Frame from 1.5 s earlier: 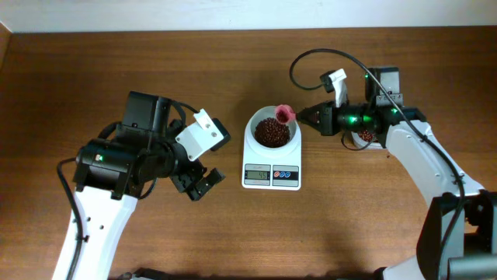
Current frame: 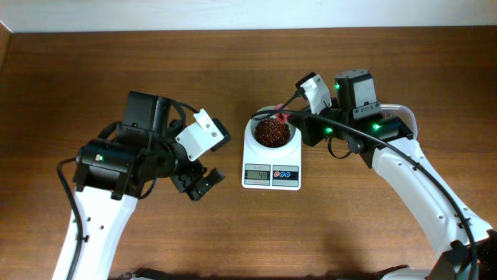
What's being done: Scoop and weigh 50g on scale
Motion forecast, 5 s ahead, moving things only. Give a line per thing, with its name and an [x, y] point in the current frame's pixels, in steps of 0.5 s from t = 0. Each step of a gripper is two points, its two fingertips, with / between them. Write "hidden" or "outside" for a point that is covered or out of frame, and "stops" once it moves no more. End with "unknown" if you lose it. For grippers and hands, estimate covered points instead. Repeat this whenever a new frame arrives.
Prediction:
pink measuring scoop: [292, 120] [335, 123] [377, 125] [410, 127] [401, 122] [393, 117] [341, 116] [300, 115] [302, 114] [301, 114] [319, 107]
robot's right gripper: [290, 117]/[290, 117] [369, 105]/[369, 105] [398, 134]/[399, 134] [404, 124]/[404, 124] [399, 125]/[400, 125] [391, 118]/[391, 118] [315, 115]/[315, 115] [300, 114]/[301, 114] [301, 114]/[301, 113] [301, 113]/[301, 113] [315, 107]/[315, 107]

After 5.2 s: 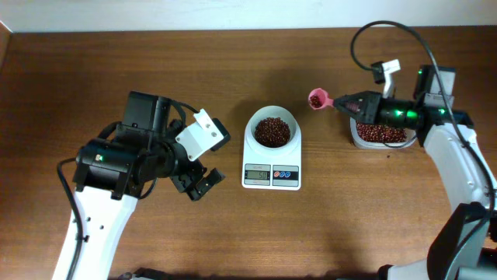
pink measuring scoop: [332, 102] [387, 110] [404, 121] hidden [480, 166] [435, 178] [413, 171] [404, 162] [391, 166] [376, 174] [374, 175]
robot's right gripper: [335, 102]/[335, 102] [388, 110]/[388, 110] [406, 123]/[406, 123] [406, 116]/[407, 116] [485, 149]/[485, 149] [422, 178]/[422, 179] [398, 168]/[398, 169] [401, 158]/[401, 158] [386, 169]/[386, 170] [374, 170]/[375, 170] [371, 172]/[371, 172]

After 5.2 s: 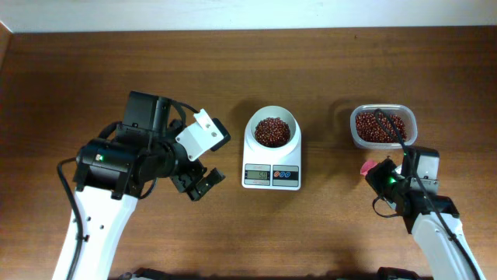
pink measuring scoop: [377, 173] [376, 201] stops
robot's right gripper: [370, 171]/[373, 174] [363, 178]/[383, 201] [383, 134]/[410, 162] [374, 137]/[401, 164] [380, 142]/[418, 157] [371, 162]/[412, 167] [365, 162]/[405, 163] [361, 171]/[402, 170] [366, 172]/[407, 173] [375, 168]/[418, 170] [372, 168]/[416, 169]

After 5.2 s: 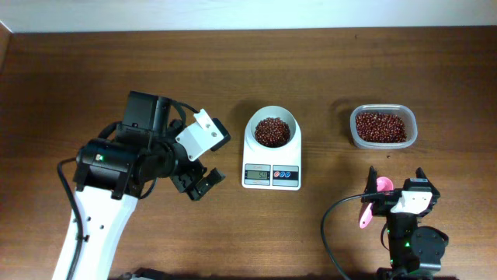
robot's left gripper: [198, 142]/[223, 177] [198, 142]/[223, 177] [198, 142]/[223, 177] [199, 146]/[224, 180] [198, 135]/[224, 175] [195, 156]/[228, 184] [182, 165]/[219, 184] [145, 164]/[187, 168] [141, 170]/[182, 171] [142, 169]/[184, 171] [137, 170]/[179, 170]

